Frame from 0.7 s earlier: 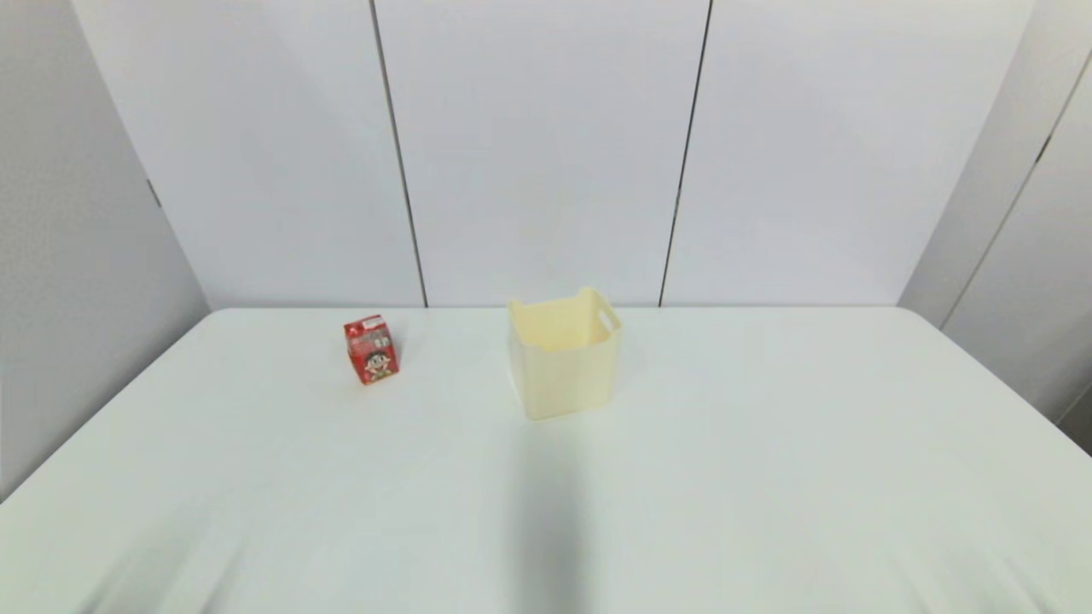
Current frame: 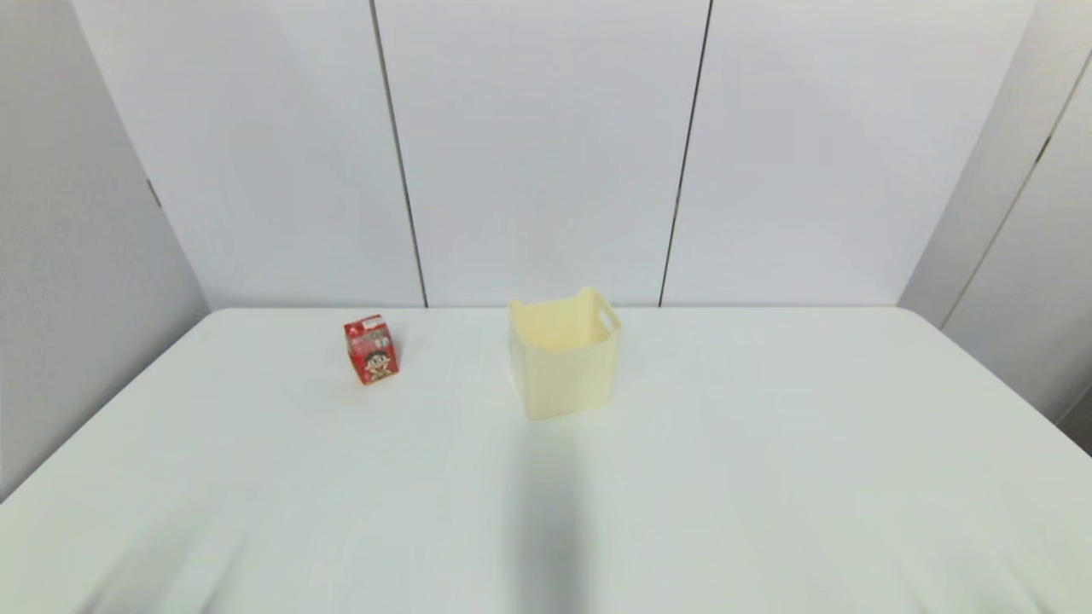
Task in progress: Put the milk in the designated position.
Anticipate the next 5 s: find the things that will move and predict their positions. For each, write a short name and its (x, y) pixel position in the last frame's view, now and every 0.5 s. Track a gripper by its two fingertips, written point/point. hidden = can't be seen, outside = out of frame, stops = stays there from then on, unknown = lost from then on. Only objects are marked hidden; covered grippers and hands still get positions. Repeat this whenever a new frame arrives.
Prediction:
red milk carton: (372, 350) (372, 350) (372, 350) (372, 350) (372, 350) (372, 349) (372, 349) (372, 348) (366, 323) (420, 299) (524, 340)
robot's left gripper: outside outside/(21, 505) (174, 346)/(266, 401) (257, 310)/(325, 345) (302, 320)/(349, 352) (316, 325)/(360, 357) (355, 326)/(392, 356) (376, 350)/(384, 356) (371, 327)/(379, 333) (418, 290)/(427, 299) (546, 333)/(555, 349)

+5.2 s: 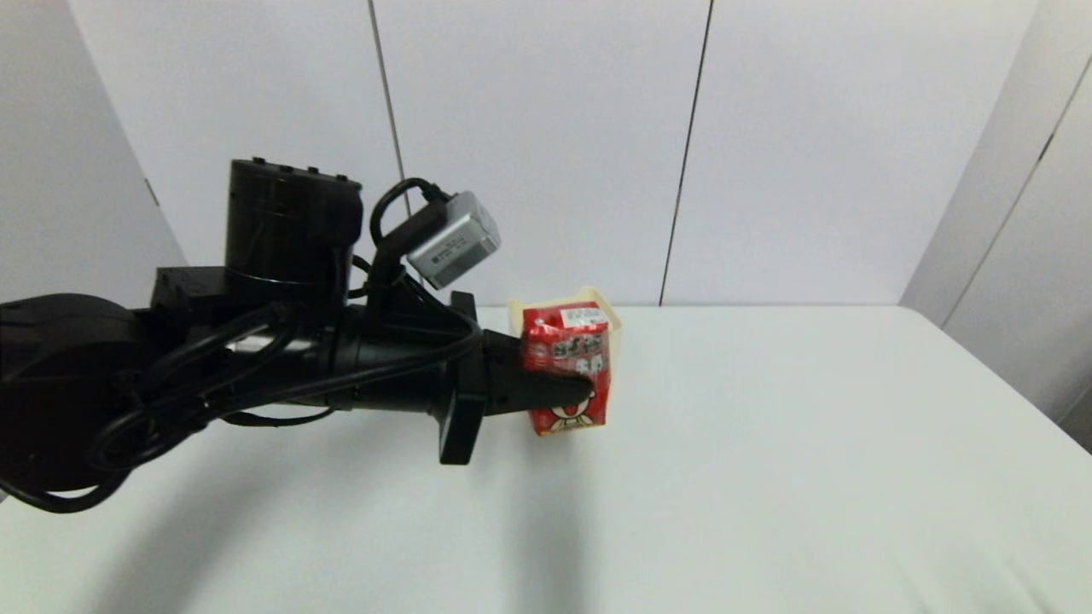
red milk carton: (567, 367) (586, 399) (605, 431) (607, 443) stops
robot's left gripper: (575, 365)/(584, 382) (609, 389)/(619, 404) (606, 429)/(616, 443) (602, 433)/(619, 459) (593, 419)/(629, 471) (552, 398)/(598, 458) (369, 355)/(434, 410) (107, 428)/(218, 476) outside outside outside

